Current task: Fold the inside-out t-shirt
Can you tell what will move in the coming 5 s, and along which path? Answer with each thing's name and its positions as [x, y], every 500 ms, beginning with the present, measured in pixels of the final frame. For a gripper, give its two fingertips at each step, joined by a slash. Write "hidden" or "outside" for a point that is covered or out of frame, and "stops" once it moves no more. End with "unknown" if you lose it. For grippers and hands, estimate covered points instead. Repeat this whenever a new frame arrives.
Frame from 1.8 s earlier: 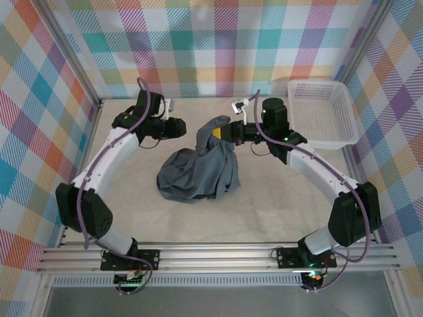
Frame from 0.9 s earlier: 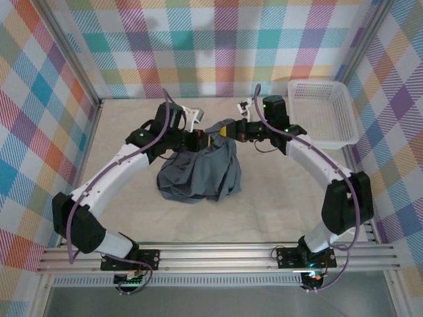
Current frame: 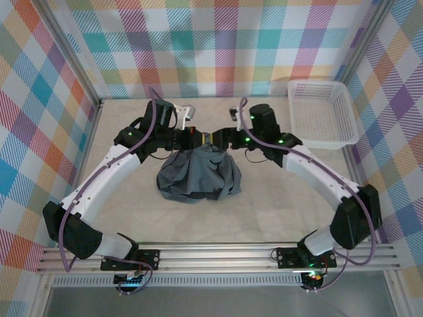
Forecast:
robot's left gripper: [203, 139]/[203, 139] [180, 143]/[187, 142] [180, 142]/[192, 144] [201, 134]/[201, 134] [204, 123]/[204, 123] [209, 134]/[209, 134] [195, 138]/[195, 138] [181, 142]/[190, 144] [209, 144]/[215, 147] [213, 137]/[214, 137] [215, 146]/[221, 147]
robot's right gripper: [211, 138]/[221, 137] [214, 136]/[214, 136] [221, 132]/[221, 132] [220, 129]/[220, 129] [237, 136]/[241, 141] [217, 139]/[229, 131] [218, 142]/[218, 142] [222, 133]/[222, 133] [221, 134]/[221, 134] [225, 136]/[225, 136] [225, 134]/[225, 134]

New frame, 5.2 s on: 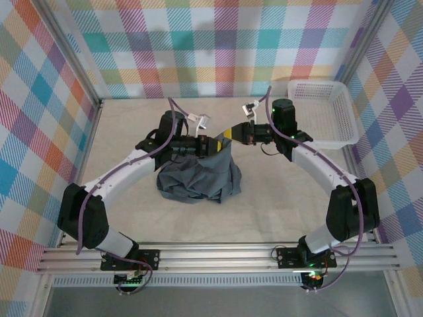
robot's left gripper: [219, 145]/[220, 146] [210, 130]/[210, 130] [209, 140]/[209, 140] [199, 139]/[200, 139] [183, 146]/[192, 146] [189, 151]/[202, 151] [198, 144]/[205, 145] [183, 134]/[183, 134] [201, 159]/[211, 159] [200, 157]/[209, 158] [204, 157]/[204, 157]
robot's right gripper: [225, 134]/[225, 135] [230, 135]/[232, 137] [214, 148]/[222, 145] [210, 150]/[210, 150] [213, 144]/[213, 144] [210, 149]/[210, 149] [210, 151]/[210, 151] [222, 155]/[222, 155] [225, 169]/[225, 169] stops

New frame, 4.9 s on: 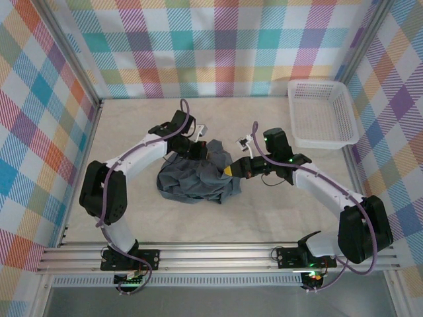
grey t-shirt: [200, 175] [199, 174] [199, 174] [199, 175] [197, 176] [192, 177] [192, 175] [192, 168] [191, 167] [188, 177] [186, 183]
robot's left gripper: [206, 156]/[206, 156] [197, 141]/[197, 141] [199, 148]/[199, 148] [193, 149]/[193, 149] [176, 148]/[176, 148] [128, 150]/[140, 145] [185, 155]/[204, 155] [182, 122]/[182, 122] [154, 176]/[165, 172] [183, 160]/[197, 159] [193, 177]/[204, 176]
robot's right gripper: [226, 171]/[226, 171] [233, 177]/[238, 177] [207, 160]/[218, 150] [214, 157]/[224, 150] [213, 163]/[214, 162] [218, 140]/[231, 140] [227, 163]/[230, 164] [233, 143]/[233, 143] [227, 189]/[231, 188] [213, 163]/[225, 162] [206, 160]/[206, 160]

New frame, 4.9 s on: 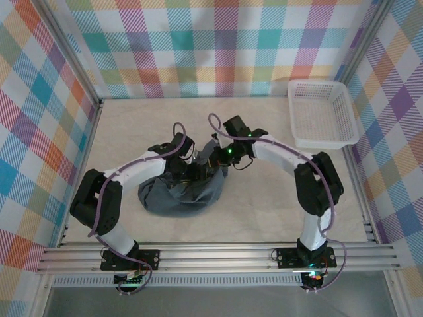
grey t-shirt: [186, 186] [188, 174] stops
robot's left gripper: [191, 179]/[203, 178] [197, 155]/[197, 155] [193, 146]/[194, 146] [195, 149]/[195, 149] [179, 154]/[185, 154] [191, 156]/[200, 159] [193, 154]/[196, 155] [205, 149]/[205, 149] [208, 147]/[208, 147] [206, 144]/[206, 144] [207, 143]/[207, 143]
robot's right gripper: [210, 165]/[210, 165] [205, 154]/[206, 155] [220, 164]/[228, 166] [204, 151]/[207, 148] [208, 147]/[208, 147] [202, 147]/[202, 147] [202, 146]/[202, 146] [222, 146]/[226, 148] [209, 154]/[220, 158] [228, 178]/[232, 179] [222, 163]/[236, 155]

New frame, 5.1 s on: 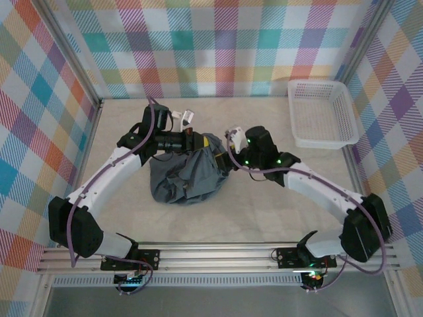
grey t-shirt: [188, 171] [190, 170] [191, 171] [191, 172] [192, 171] [193, 171] [191, 172] [191, 173] [196, 174] [201, 176] [200, 174]
robot's left gripper: [207, 143]/[207, 143] [196, 137]/[196, 137] [190, 147]/[197, 148] [202, 151]/[216, 157] [203, 147]/[203, 147] [203, 140]/[203, 140] [204, 144]/[205, 144] [192, 144]/[192, 145] [230, 151]/[231, 151] [225, 141]/[235, 143] [194, 154]/[205, 156]
robot's right gripper: [217, 158]/[228, 150] [214, 140]/[214, 140] [214, 143]/[214, 143] [213, 143]/[213, 143] [220, 142]/[220, 142] [230, 143]/[236, 144] [211, 153]/[221, 144] [213, 151]/[213, 151] [251, 149]/[261, 150] [253, 158]/[262, 159] [238, 183]/[246, 189]

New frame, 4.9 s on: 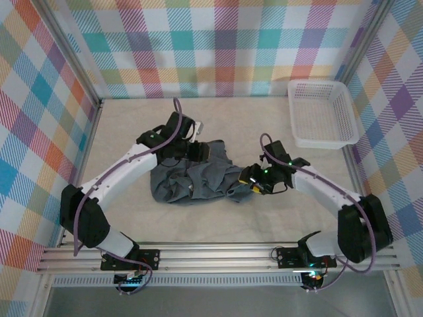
grey t-shirt: [200, 174] [200, 174] [200, 173] [200, 174] [200, 174] [200, 174] [196, 160] [191, 138] [194, 130] [206, 151] [207, 151]
robot's left gripper: [195, 151]/[205, 152] [193, 153]/[204, 155] [187, 194]/[203, 193] [192, 179]/[192, 179] [188, 173]/[188, 172] [192, 176]/[192, 176] [198, 186]/[198, 186] [145, 67]/[146, 67] [198, 65]/[200, 64] [183, 132]/[195, 131] [160, 179]/[172, 175]
robot's right gripper: [240, 181]/[250, 187] [239, 183]/[239, 183] [242, 167]/[243, 167] [252, 180]/[258, 182] [243, 183]/[254, 183] [245, 184]/[245, 184] [241, 160]/[242, 160] [252, 129]/[252, 129] [247, 117]/[247, 117] [266, 128]/[266, 128] [259, 131]/[259, 131]

